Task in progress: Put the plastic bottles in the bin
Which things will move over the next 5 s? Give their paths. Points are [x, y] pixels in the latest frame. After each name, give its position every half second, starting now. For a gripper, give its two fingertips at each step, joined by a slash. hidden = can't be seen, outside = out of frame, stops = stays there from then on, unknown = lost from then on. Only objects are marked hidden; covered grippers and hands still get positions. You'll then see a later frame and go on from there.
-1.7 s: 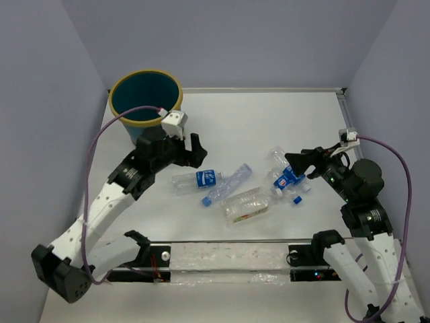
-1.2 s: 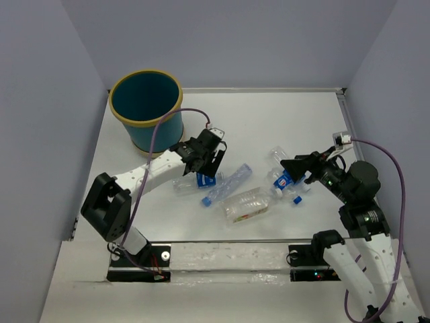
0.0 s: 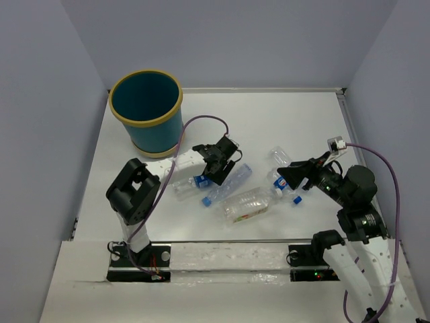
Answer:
blue-label bottle with white cap: [198, 183] [198, 182] [199, 176] [162, 93] hidden [153, 125] [158, 127] [156, 117] [157, 112] stops
blue-label bottle with white cap: [290, 170] [290, 170] [290, 170] [290, 170] [290, 170] [290, 170] [290, 170] [290, 170] [291, 169] [296, 165] [239, 103]
robot's left gripper: [201, 169]/[216, 179] [197, 168]/[213, 179] [195, 162]/[209, 171] [144, 60]/[169, 56] [119, 51]/[139, 44] [123, 67]/[148, 59] [125, 53]/[152, 45] [159, 137]/[180, 143] [158, 157]/[178, 169] [163, 161]/[182, 174] [154, 159]/[175, 169]
robot's right gripper: [277, 168]/[289, 163] [277, 169]/[289, 164] [277, 169]/[288, 163] [274, 170]/[285, 166] [273, 170]/[284, 165] [275, 167]/[287, 164] [288, 155]/[303, 158] [282, 156]/[302, 158] [275, 156]/[294, 151] [285, 157]/[299, 152] [232, 75]/[250, 71]

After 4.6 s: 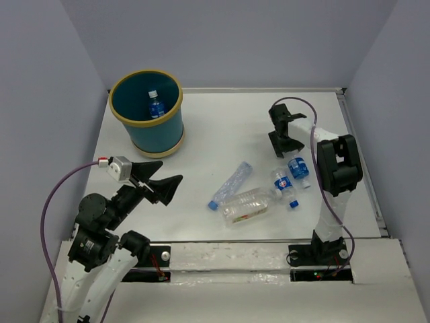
blue-label bottle with white cap: [157, 112] [155, 113] [153, 114] [152, 114] [146, 116] [147, 116] [147, 116] [147, 116] hidden [148, 117] [148, 117]
blue-label bottle with white cap: [296, 164] [231, 94] [177, 53] [165, 89] hidden hidden hidden hidden hidden hidden hidden
slim clear bottle with blue cap: [231, 185] [231, 185] [231, 185] [231, 185] [231, 185] [231, 185] [230, 186] [223, 175] [189, 114] [147, 71] hidden
robot's left gripper: [163, 161]/[182, 174] [152, 159]/[173, 168] [123, 162]/[145, 165] [130, 160]/[152, 163] [168, 153]/[188, 160] [219, 166]/[240, 174] [232, 167]/[247, 176] [236, 166]/[241, 169] [217, 103]/[224, 105] [106, 32]/[115, 29] [128, 65]/[152, 58]
robot's right gripper: [286, 156]/[300, 150] [226, 68]/[244, 64] [165, 35]/[180, 35] [152, 56]/[172, 51] [191, 53]/[217, 43] [259, 150]/[281, 147] [280, 174]/[301, 176] [277, 177]/[299, 179] [268, 175]/[291, 175] [266, 176]/[288, 175] [271, 171]/[294, 171]

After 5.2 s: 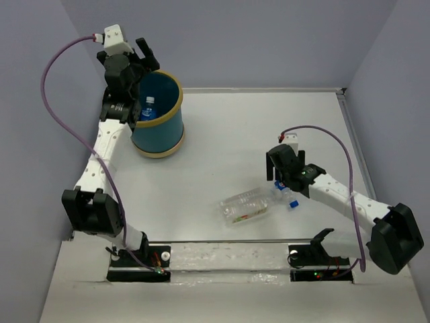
small Pepsi bottle: [285, 188] [285, 188] [286, 182] [245, 119] [158, 77] [151, 112] [153, 112] [153, 112] [153, 112] hidden hidden
large clear bottle with white cap: [249, 205] [249, 205] [247, 206] [247, 206] [247, 206] [247, 206] [247, 206] [247, 206] [247, 205] [227, 151] [201, 86]
robot's left gripper: [124, 57]/[149, 48] [113, 56]/[140, 55] [156, 133]/[175, 142] [145, 136]/[167, 150] [145, 141]/[167, 156] [153, 145]/[174, 159] [210, 169]/[224, 181] [248, 190]/[263, 208] [246, 188]/[259, 207] [246, 186]/[259, 202] [190, 77]/[218, 81]
robot's right gripper: [274, 170]/[294, 169] [268, 178]/[285, 175] [272, 168]/[288, 166] [235, 76]/[251, 76] [154, 59]/[164, 57] [154, 58]/[169, 54] [258, 93]/[280, 86] [293, 138]/[314, 134] [291, 144]/[313, 139] [290, 145]/[312, 140] [278, 149]/[299, 142]

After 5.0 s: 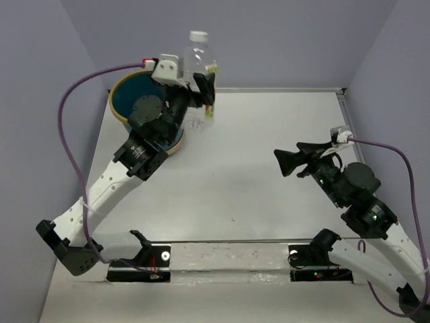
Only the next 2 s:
large clear bottle with white cap: [200, 82] [150, 62] [145, 74] stops
robot's left gripper: [183, 69]/[211, 72] [132, 51]/[158, 46] [117, 49]/[145, 42] [101, 61]/[130, 56] [119, 119]/[144, 126]
robot's right gripper: [275, 149]/[296, 142] [260, 157]/[278, 146] [257, 159]/[274, 148] [260, 156]/[278, 144] [282, 147]/[300, 134]

